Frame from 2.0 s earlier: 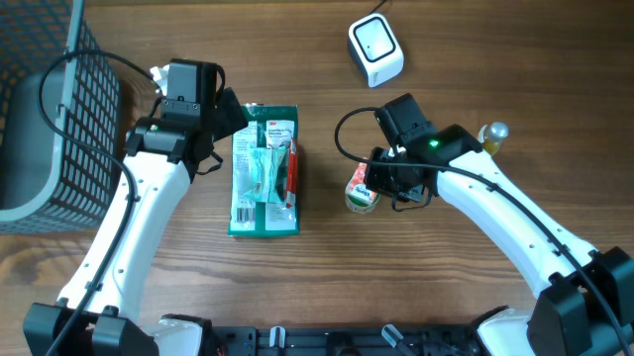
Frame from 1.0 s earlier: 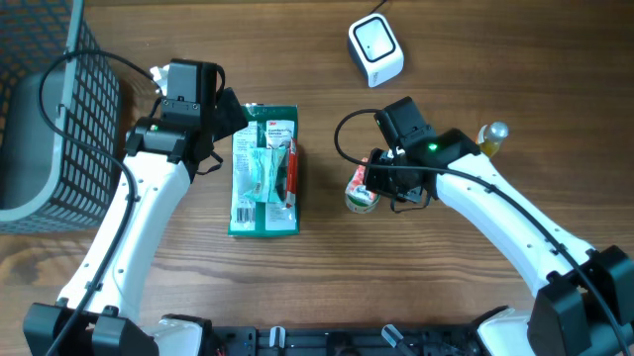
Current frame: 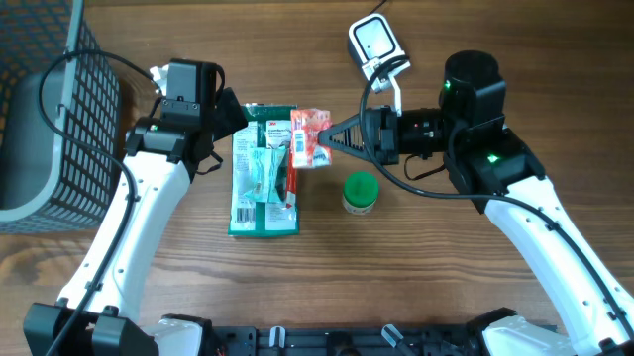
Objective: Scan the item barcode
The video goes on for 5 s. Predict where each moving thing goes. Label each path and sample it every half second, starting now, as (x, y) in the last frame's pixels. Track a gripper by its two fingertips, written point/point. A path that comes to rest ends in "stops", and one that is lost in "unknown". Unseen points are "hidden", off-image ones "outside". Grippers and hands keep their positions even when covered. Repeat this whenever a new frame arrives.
red tissue pack: (311, 138) (313, 158) (316, 171) (319, 175) (340, 173) (373, 178) (383, 167) (392, 140) hidden hidden hidden
robot's right gripper: (322, 139)/(322, 139) (328, 170)/(328, 170) (329, 174)/(329, 174) (329, 175)/(329, 175) (349, 171)/(349, 171) (387, 178)/(388, 179) (389, 179)/(390, 180) (396, 157)/(397, 157) (419, 18)/(420, 18) (383, 12)/(384, 11) (389, 37)/(390, 36)

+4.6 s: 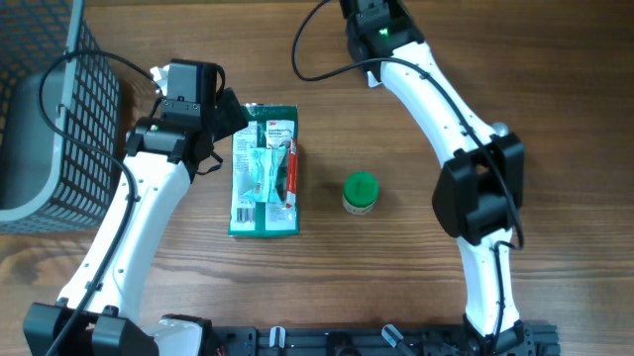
red tissue pack: hidden hidden (441, 133) (445, 190) (462, 196) (462, 196) (462, 196) hidden hidden hidden hidden
robot's right gripper: (386, 16)/(387, 15) (393, 41)/(394, 41) (438, 130)/(439, 130) (449, 190)/(450, 190) (441, 189)/(461, 185) (416, 179)/(424, 179) (366, 142)/(412, 152) (321, 161)/(370, 161) (324, 165)/(372, 165) (338, 167)/(385, 180) (335, 170)/(380, 188)

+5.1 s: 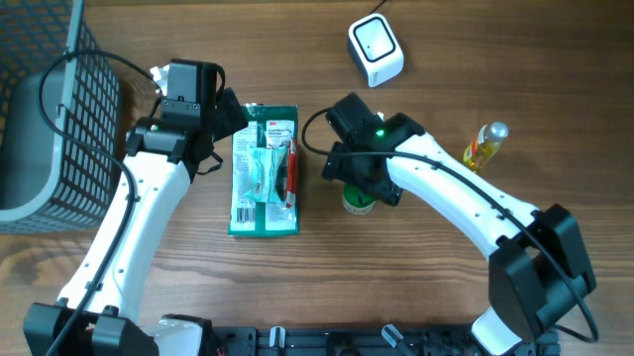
robot's right gripper: (336, 175)/(380, 193) (338, 178)/(379, 195) (342, 180)/(376, 195) (343, 181)/(376, 195) (344, 186)/(375, 190) (341, 199)/(386, 188) (353, 198)/(383, 198) (345, 196)/(392, 192) stops

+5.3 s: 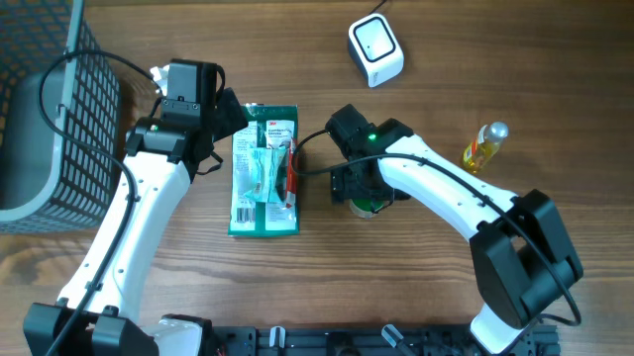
green-lidded jar: (367, 197) (367, 197) (367, 197) (367, 197) (367, 197) (368, 197) (368, 197) (368, 197) (369, 198) (371, 199) (354, 203)
robot's right gripper: (343, 195)/(390, 192) (344, 197)/(390, 194) (346, 194)/(387, 191) (346, 193)/(387, 190) (348, 197)/(387, 194) (348, 196)/(386, 193) (347, 195)/(386, 193) (347, 195)/(386, 193) (352, 196)/(382, 194) (354, 197)/(385, 194) (337, 193)/(366, 201)

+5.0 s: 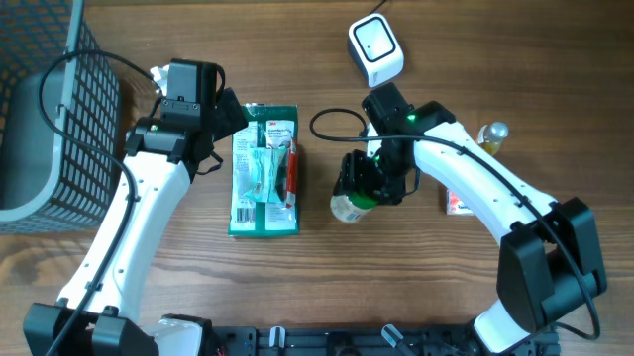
green-lidded jar: (354, 203) (348, 211) (340, 217) (339, 217) (338, 217) (338, 217) (340, 214) (342, 210) (348, 178) hidden (377, 10)
robot's right gripper: (337, 193)/(366, 201) (332, 200)/(359, 215) (322, 205)/(347, 225) (320, 205)/(346, 225) (320, 205)/(346, 225) (320, 205)/(346, 225) (320, 205)/(346, 225) (320, 205)/(345, 225) (334, 164)/(360, 169) (377, 61)/(407, 65) outside

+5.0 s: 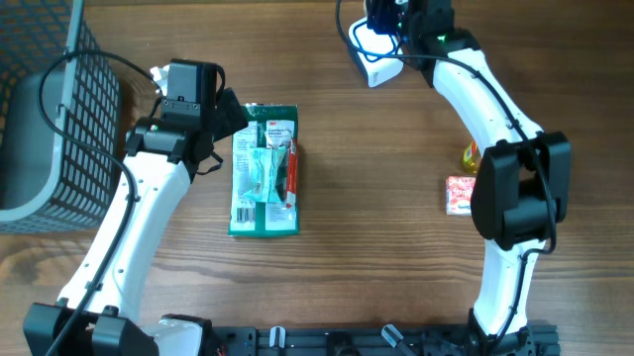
green-lidded jar: (377, 10) (371, 10) (369, 10) (386, 70) (403, 129) (419, 181) (419, 185) (424, 188) (441, 190) (445, 188) (448, 187)
robot's right gripper: outside outside (358, 6)/(386, 2) (403, 74)/(438, 68) (399, 161)/(429, 159) (401, 172)/(435, 170) (391, 148)/(424, 147) (362, 178)/(386, 175) (402, 181)/(428, 179) (323, 169)/(366, 170) (281, 180)/(301, 179)

